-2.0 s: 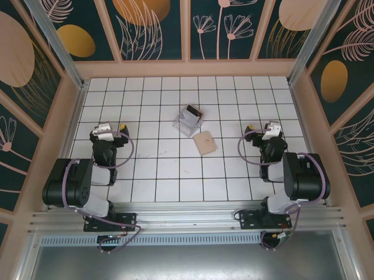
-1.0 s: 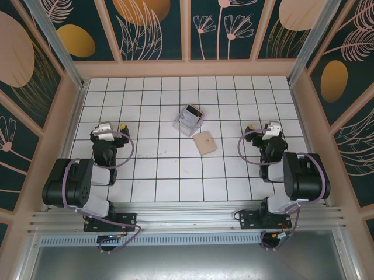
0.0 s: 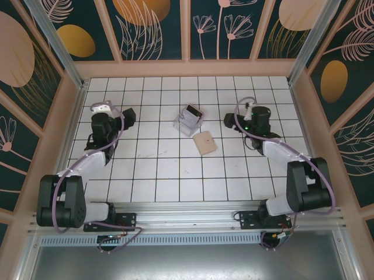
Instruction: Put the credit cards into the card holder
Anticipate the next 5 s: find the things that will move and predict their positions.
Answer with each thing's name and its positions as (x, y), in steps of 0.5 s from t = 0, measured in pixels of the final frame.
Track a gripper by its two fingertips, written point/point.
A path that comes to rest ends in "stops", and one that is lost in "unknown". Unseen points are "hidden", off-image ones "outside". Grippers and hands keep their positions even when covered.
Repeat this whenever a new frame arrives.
beige card holder wallet: (205, 143) (205, 143) (204, 143) (202, 144) (201, 144) (198, 145) (194, 146) (191, 147) (190, 147) (192, 147) (192, 151)
robot's left gripper: (112, 115)/(130, 110) (160, 126)/(177, 126) (161, 127)/(178, 126) (162, 127)/(179, 126) (163, 127)/(179, 126) (171, 137)/(186, 137) (173, 138)/(186, 138) (181, 139)/(193, 140) (185, 144)/(195, 145) (189, 140)/(191, 141) (185, 143)/(186, 143)
robot's right gripper: (228, 117)/(242, 120) (205, 143)/(217, 141) (204, 141)/(212, 139) (200, 142)/(209, 139) (203, 141)/(205, 140) (202, 142)/(202, 142) (199, 140)/(200, 140) (198, 139)/(199, 139) (198, 139)/(199, 139) (207, 141)/(207, 142) (216, 148)/(218, 149)

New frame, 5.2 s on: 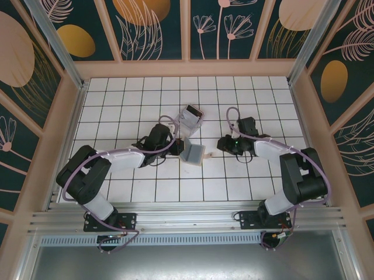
beige card holder wallet: (192, 153) (189, 156) stops
robot's left gripper: (183, 145)/(184, 145) (176, 149)/(178, 148) (163, 157)/(172, 156) (159, 141)/(171, 139) (165, 116)/(175, 114) (175, 120)/(183, 119) (174, 123)/(183, 122) stops
robot's right gripper: (218, 146)/(222, 148) (210, 131)/(215, 133) (197, 146)/(201, 147) (199, 132)/(204, 133) (200, 110)/(209, 111) (199, 116)/(208, 117) (193, 119)/(207, 117) (190, 119)/(204, 116) (190, 119)/(204, 116) (192, 118)/(206, 115) (196, 114)/(208, 111)

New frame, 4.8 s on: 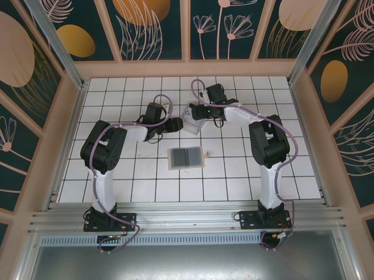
robot's left gripper: (173, 125)/(182, 123) (174, 124)/(182, 123) (176, 116)/(184, 115) (176, 121)/(184, 120) stops
robot's right gripper: (195, 114)/(208, 112) (196, 114)/(208, 111) (197, 108)/(208, 106) (198, 109)/(208, 108) (200, 108)/(207, 107) (200, 108)/(205, 107) (200, 107)/(203, 106) (201, 106)/(205, 105) (202, 106)/(206, 105) (202, 106)/(204, 106) (202, 106)/(203, 106)

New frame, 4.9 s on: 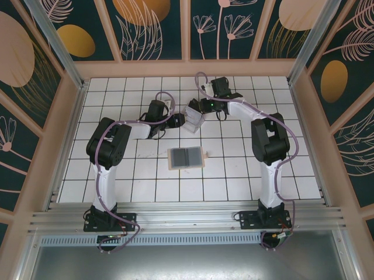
black credit card: (196, 106) (196, 106) (199, 108) (200, 108) (197, 126) (194, 144) (192, 162) (192, 160) (192, 157) (191, 155) (189, 152)
robot's left gripper: (175, 120)/(184, 119) (175, 120)/(183, 119) (176, 111)/(185, 110) (176, 112)/(184, 110) (174, 115)/(183, 114) (167, 134)/(175, 132) (166, 156)/(174, 155) (168, 161)/(175, 160) stops
robot's right gripper: (202, 106)/(203, 106) (203, 107)/(203, 107) (203, 109)/(204, 108) (203, 108)/(204, 107) (206, 102)/(206, 102) (198, 129)/(198, 129) (197, 161)/(197, 161) (198, 158)/(199, 158) (198, 157)/(198, 157) (196, 153)/(196, 153) (195, 152)/(195, 152)

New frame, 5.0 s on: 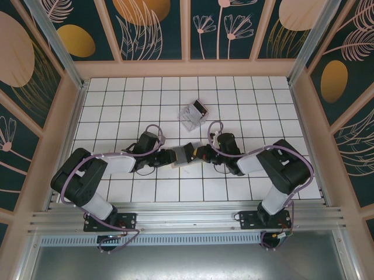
beige card holder wallet: (187, 155) (187, 154) (186, 151) (186, 151) (186, 151) (186, 152) (186, 152) (184, 153) (182, 158) stops
black credit card: (189, 152) (190, 151) (187, 149) (184, 150) (181, 152) (181, 153) (181, 153) (181, 156) (183, 161) (186, 159) (186, 159)
robot's left gripper: (170, 160)/(176, 158) (170, 160)/(177, 158) (171, 159)/(177, 157) (171, 159)/(177, 157) (171, 159)/(177, 157) (170, 157)/(177, 156) (164, 129)/(171, 128) (169, 148)/(176, 148) (173, 167)/(179, 167) (181, 163)/(188, 162) (172, 146)/(182, 144)
robot's right gripper: (195, 152)/(195, 152) (196, 151)/(196, 151) (192, 149)/(193, 149) (189, 149)/(189, 149) (185, 152)/(185, 152) (185, 153)/(189, 153) (199, 150)/(205, 150) (200, 150)/(205, 151) (183, 144)/(188, 144) (169, 143)/(174, 142) (180, 122)/(185, 121)

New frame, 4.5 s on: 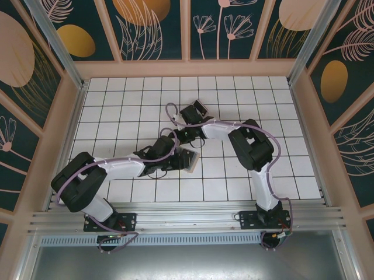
robot's left gripper: (181, 163)/(188, 162) (172, 145)/(181, 144) (170, 118)/(181, 116) (177, 110)/(186, 108) (178, 116)/(187, 115) stops
robot's right gripper: (169, 142)/(174, 141) (180, 122)/(186, 121) (204, 101)/(212, 101) (201, 105)/(210, 105) (199, 107)/(209, 106) (199, 107)/(209, 106) (201, 106)/(210, 105) (201, 105)/(209, 104) (203, 104)/(208, 104) (203, 103)/(204, 103) (203, 103)/(204, 103)

